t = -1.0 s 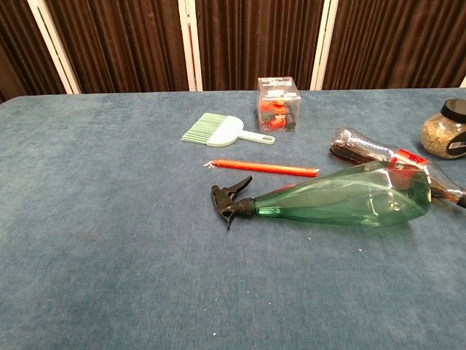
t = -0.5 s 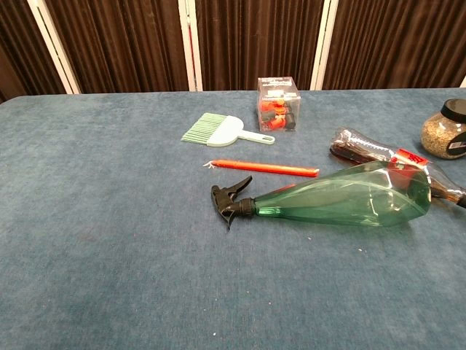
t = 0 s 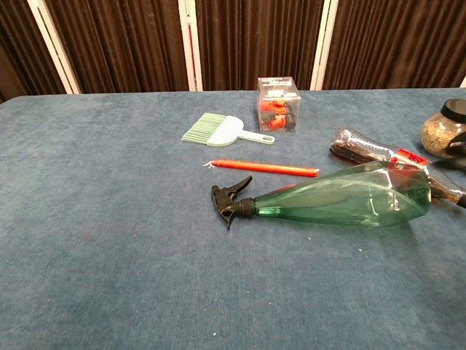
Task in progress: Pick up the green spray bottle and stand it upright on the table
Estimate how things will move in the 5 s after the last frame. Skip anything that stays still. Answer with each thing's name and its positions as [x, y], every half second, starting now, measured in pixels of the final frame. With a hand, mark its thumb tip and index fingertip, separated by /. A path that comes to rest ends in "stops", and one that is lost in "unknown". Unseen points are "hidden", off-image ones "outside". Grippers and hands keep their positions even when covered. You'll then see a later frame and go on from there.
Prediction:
green spray bottle: [332, 198] [332, 198] [332, 198] [345, 205] [339, 178] [307, 118] [316, 85] [349, 98] [367, 95] [360, 131] [357, 146]
white robot hand with black fingers: [465, 281]/[431, 165] [374, 278]/[326, 180] [322, 242]/[277, 164] [299, 235]/[272, 184] [294, 204]/[272, 157] [284, 140]/[279, 66] [321, 32]/[336, 9] [368, 22]/[397, 0] [382, 41]/[415, 0] [356, 113]/[397, 48] [349, 135]/[387, 69]

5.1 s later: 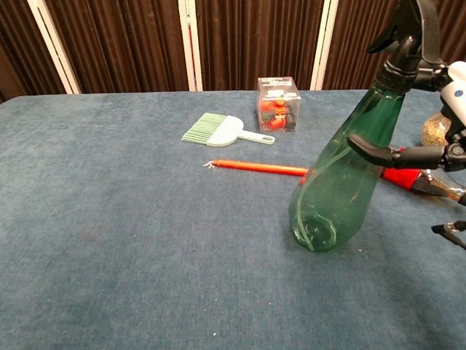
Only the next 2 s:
green spray bottle: [357, 149] [349, 149] [325, 146] [332, 147] [333, 147]
white robot hand with black fingers: [347, 139]/[384, 73] [340, 157]/[364, 54] [357, 145]/[382, 32] outside outside

